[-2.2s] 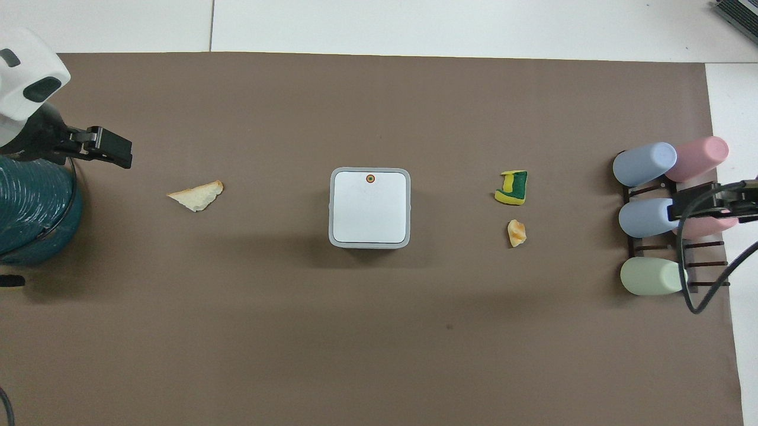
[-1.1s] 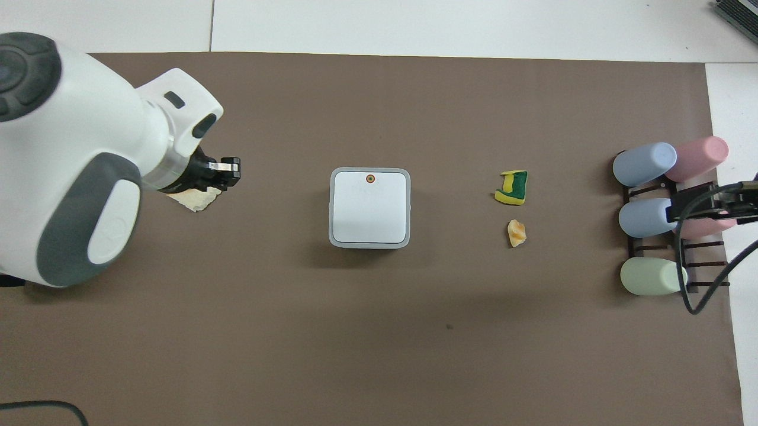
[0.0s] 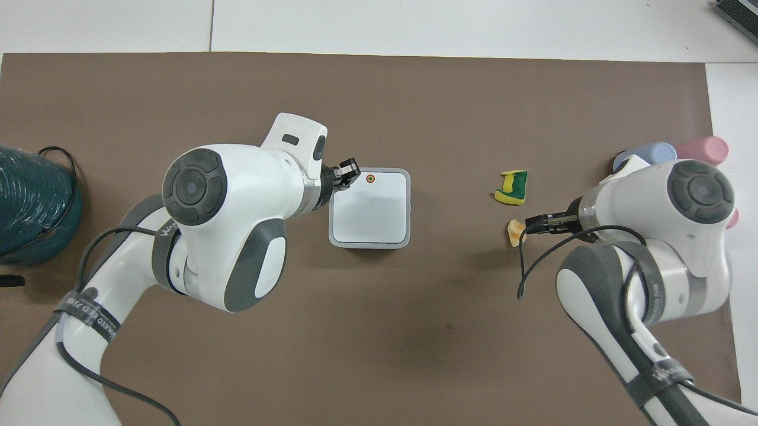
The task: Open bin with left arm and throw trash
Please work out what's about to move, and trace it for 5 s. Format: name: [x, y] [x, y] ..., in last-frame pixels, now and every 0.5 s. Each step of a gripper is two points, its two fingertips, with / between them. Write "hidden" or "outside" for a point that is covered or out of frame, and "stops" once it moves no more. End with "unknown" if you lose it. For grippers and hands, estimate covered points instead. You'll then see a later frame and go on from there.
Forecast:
white bin lid: [370, 207] [370, 207] [370, 207] [370, 207] [370, 207] [370, 209] [370, 233] stops
small bread piece: [516, 233] [516, 233] [516, 233] [516, 232] [516, 229] [516, 225] [524, 187] hidden hidden hidden hidden
robot's left gripper: [345, 180]/[344, 181] [362, 189]/[362, 190] [368, 195]/[367, 196] [372, 197]/[371, 197] [361, 194]/[361, 194] [284, 170]/[283, 170] [220, 153]/[206, 156] [215, 161]/[168, 161] [217, 177]/[173, 176] [215, 187]/[173, 184] [210, 195]/[170, 182]
robot's right gripper: [579, 223]/[533, 227] [554, 233]/[513, 237] [550, 238]/[511, 240] [533, 240]/[510, 241] [521, 239]/[519, 239] [531, 227]/[530, 227] [524, 206]/[522, 206] [445, 192]/[444, 191] [384, 197]/[383, 196] [381, 210]/[365, 201] [391, 212]/[357, 193]

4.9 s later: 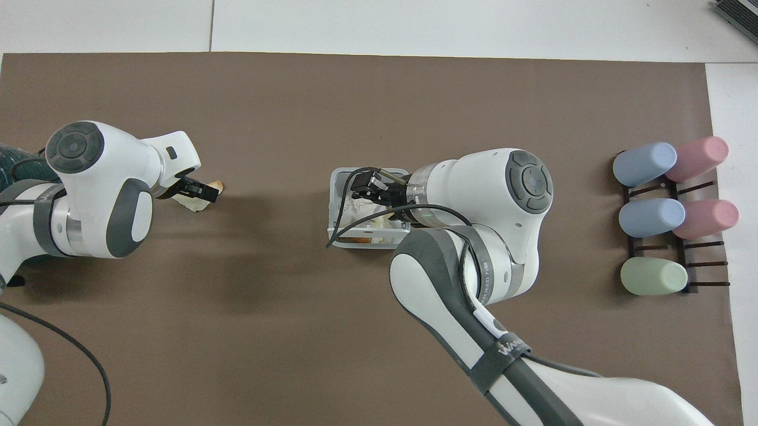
triangular bread piece: [197, 195] [197, 195] hidden hidden [183, 189] [245, 175] [319, 194] [364, 207] [372, 213] stops
green and yellow sponge: hidden hidden hidden [512, 187] [512, 187] [512, 187] [513, 185] [518, 180] [524, 172] [471, 168] [402, 186]
robot's left gripper: [208, 192]/[168, 179] [214, 205]/[177, 189] [202, 201]/[185, 193] [196, 200]/[196, 200] [190, 182]/[190, 182] [253, 173]/[253, 173] [332, 186]/[332, 186] [364, 195]/[362, 195] [384, 194]/[351, 195] [344, 176]/[310, 179] [221, 153]/[183, 158]
robot's right gripper: [391, 214]/[358, 195] [380, 214]/[340, 193] [410, 190]/[366, 179] [500, 160]/[455, 150] [538, 172]/[495, 169] [536, 182]/[496, 181] [527, 186]/[501, 185] [526, 173]/[524, 173] [526, 166]/[524, 166] [478, 162]/[476, 161] [417, 179]/[415, 178]

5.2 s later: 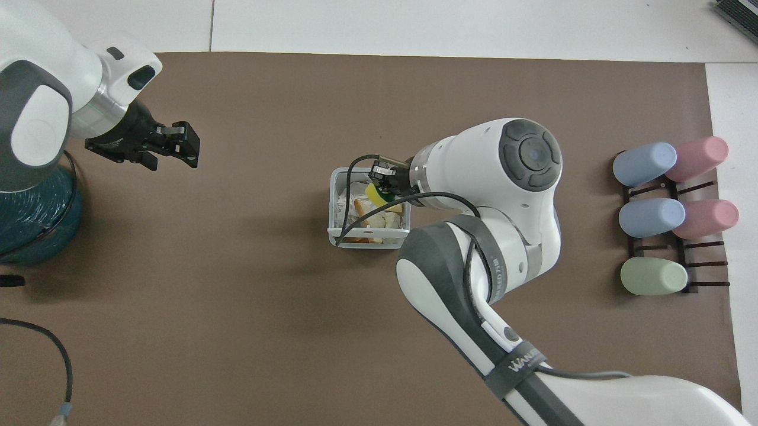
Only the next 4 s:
green and yellow sponge: [380, 192] [366, 202] [360, 204] stops
robot's left gripper: [194, 159]/[156, 162] [137, 169]/[94, 168] [127, 179]/[70, 175] [131, 167]/[69, 162] [135, 160]/[74, 154] stops
robot's right gripper: [393, 188]/[390, 187] [381, 198]/[370, 194] [393, 205]/[360, 191] [437, 176]/[392, 156] [571, 159]/[520, 148] [672, 180]/[613, 174] [727, 200]/[660, 194] [725, 213]/[657, 208] [735, 215]/[666, 213]

